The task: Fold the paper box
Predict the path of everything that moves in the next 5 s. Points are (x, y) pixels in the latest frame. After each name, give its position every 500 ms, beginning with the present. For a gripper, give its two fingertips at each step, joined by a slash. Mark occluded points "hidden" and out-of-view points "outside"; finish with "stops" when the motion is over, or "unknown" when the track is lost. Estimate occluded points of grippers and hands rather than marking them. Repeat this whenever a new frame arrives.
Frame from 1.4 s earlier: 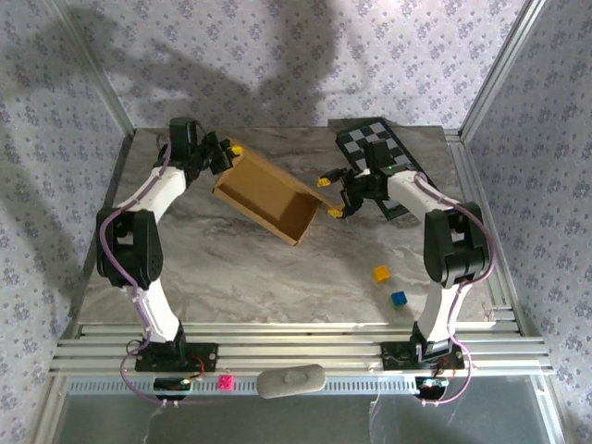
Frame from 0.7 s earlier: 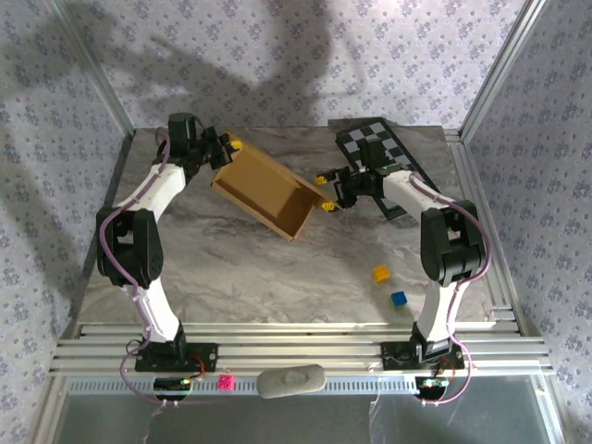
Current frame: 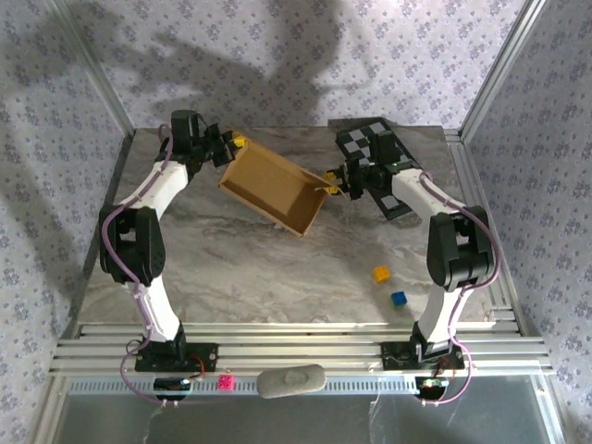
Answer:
brown cardboard box: (275, 186) (284, 191) (294, 195) (301, 198) (301, 195) (300, 193) (298, 192) (296, 176) (295, 182) (295, 194) (296, 204)
robot's left gripper: (243, 139)/(243, 139) (250, 150)/(244, 134) (213, 162)/(209, 140) (234, 168)/(236, 150) (243, 179)/(248, 162) (250, 174)/(254, 157) (252, 171)/(254, 156) (253, 153)/(254, 145) (252, 160)/(253, 157) (248, 186)/(251, 175) (241, 198)/(246, 185)
robot's right gripper: (323, 181)/(324, 187) (329, 179)/(330, 183) (337, 171)/(338, 173) (339, 171)/(340, 172) (340, 166)/(341, 167) (340, 164)/(340, 165) (339, 165)/(339, 166) (338, 149)/(338, 151) (336, 158)/(336, 160) (330, 171)/(330, 172) (329, 179)/(330, 180)

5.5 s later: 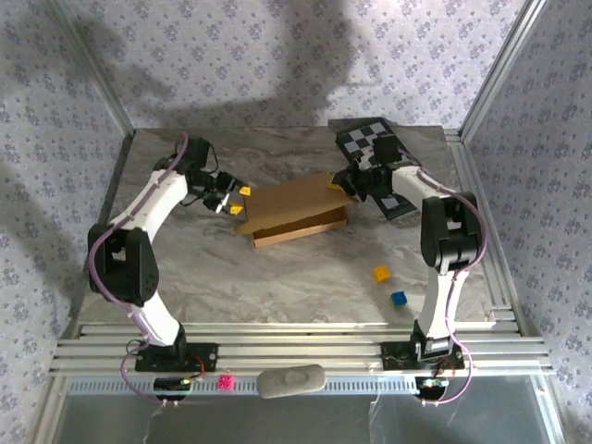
brown cardboard box: (296, 209) (297, 214) (294, 218) (292, 220) stops
robot's left gripper: (242, 207)/(248, 195) (247, 228)/(254, 219) (241, 233)/(249, 226) (233, 227)/(244, 219) (235, 246)/(245, 240) (238, 244)/(247, 239) (238, 243)/(248, 236) (235, 231)/(246, 224) (235, 242)/(248, 236) stops
robot's right gripper: (329, 186)/(329, 187) (330, 192)/(336, 199) (341, 197)/(350, 205) (345, 202)/(356, 210) (341, 221)/(352, 232) (335, 222)/(346, 233) (331, 229)/(340, 238) (330, 222)/(340, 231) stops

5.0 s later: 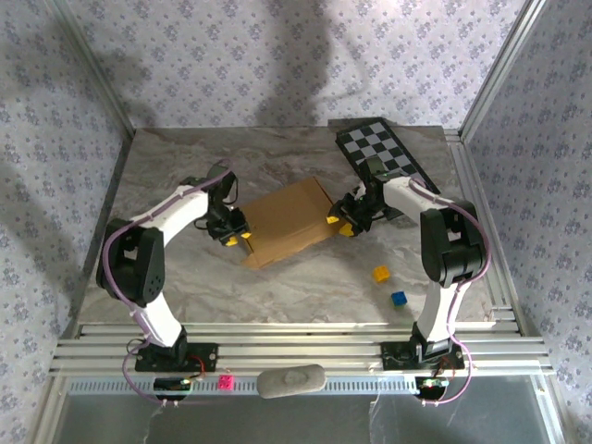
brown cardboard box: (290, 222) (290, 222) (290, 222) (293, 219) (301, 204) (302, 203) (302, 206) (302, 208) (305, 214) (311, 221) (316, 228)
robot's left gripper: (236, 241)/(245, 237) (236, 239)/(244, 234) (238, 244)/(244, 240) (243, 239)/(243, 239) (254, 232)/(254, 232) (254, 233)/(254, 233) (254, 235)/(254, 235) (253, 236)/(253, 236) (223, 205)/(233, 196) (285, 175)/(302, 192) (309, 195)/(316, 219)
robot's right gripper: (329, 222)/(340, 231) (329, 222)/(340, 231) (329, 222)/(340, 231) (331, 209)/(346, 220) (366, 170)/(379, 189) (356, 162)/(367, 187) (339, 167)/(350, 190) (333, 177)/(340, 192) (341, 183)/(348, 199) (355, 186)/(360, 203) (362, 206)/(366, 223)

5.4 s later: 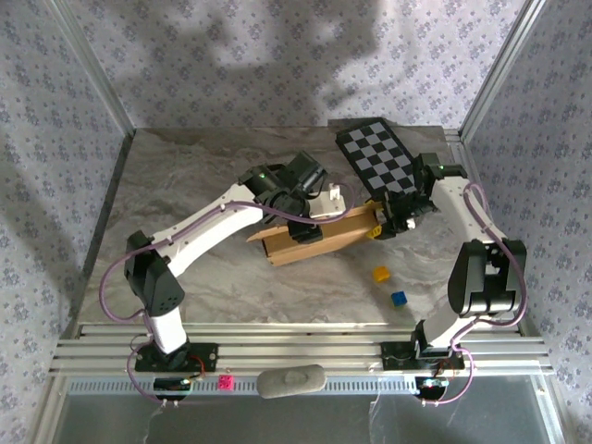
brown cardboard box: (320, 233) (319, 226) (319, 221) (319, 219) (320, 218) (320, 217) (320, 217) (319, 216) (317, 215) stops
robot's left gripper: (312, 209)/(317, 234) (274, 174)/(290, 184) (234, 211)/(251, 223) (255, 206)/(263, 215) (263, 212)/(264, 213) (263, 211)/(267, 214) (261, 213)/(265, 216) (262, 216)/(262, 216) (261, 212)/(264, 212) (258, 213)/(263, 213) (252, 215)/(261, 217)
robot's right gripper: (362, 217)/(367, 233) (360, 214)/(363, 230) (361, 205)/(364, 221) (361, 203)/(364, 219) (360, 203)/(364, 219) (360, 202)/(363, 218) (360, 202)/(363, 218) (359, 202)/(362, 218) (357, 200)/(360, 216) stops

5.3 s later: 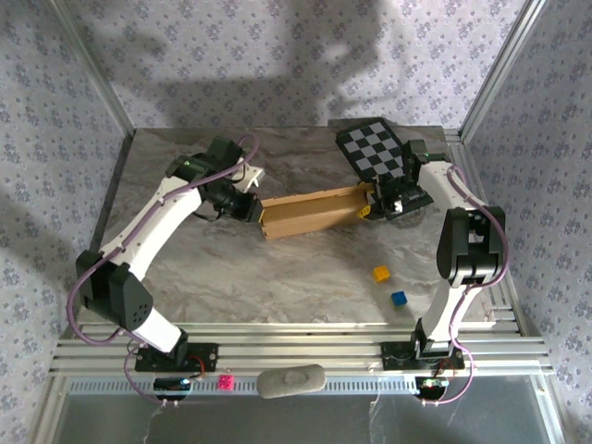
robot's left gripper: (253, 216)/(259, 217) (241, 207)/(254, 211) (245, 211)/(254, 216) (248, 200)/(256, 205) (252, 203)/(255, 205) (255, 203)/(255, 203) (258, 202)/(258, 202) (259, 199)/(259, 199) stops

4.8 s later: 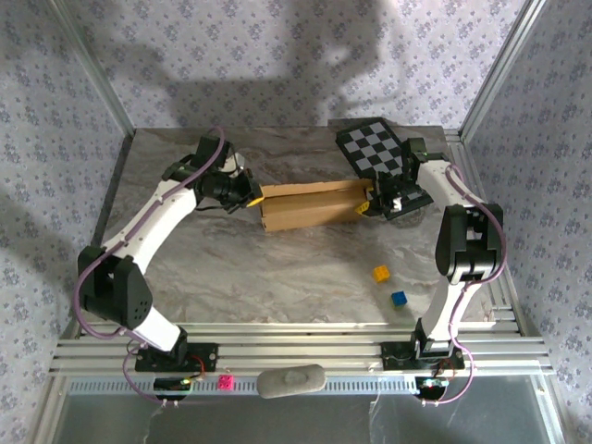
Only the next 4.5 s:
robot's left gripper: (262, 198)/(262, 198) (264, 201)/(264, 200) (266, 202)/(266, 202) (264, 196)/(264, 196) (266, 198)/(266, 198) (264, 201)/(264, 201) (260, 207)/(260, 207) (261, 209)/(261, 209) (260, 213)/(260, 213) (257, 213)/(257, 213)
robot's right gripper: (354, 194)/(355, 209) (354, 194)/(355, 209) (354, 193)/(355, 208) (354, 188)/(356, 204) (354, 189)/(356, 205) (354, 189)/(355, 204) (351, 190)/(353, 205) (351, 188)/(353, 203) (350, 188)/(353, 203) (362, 172)/(367, 199)

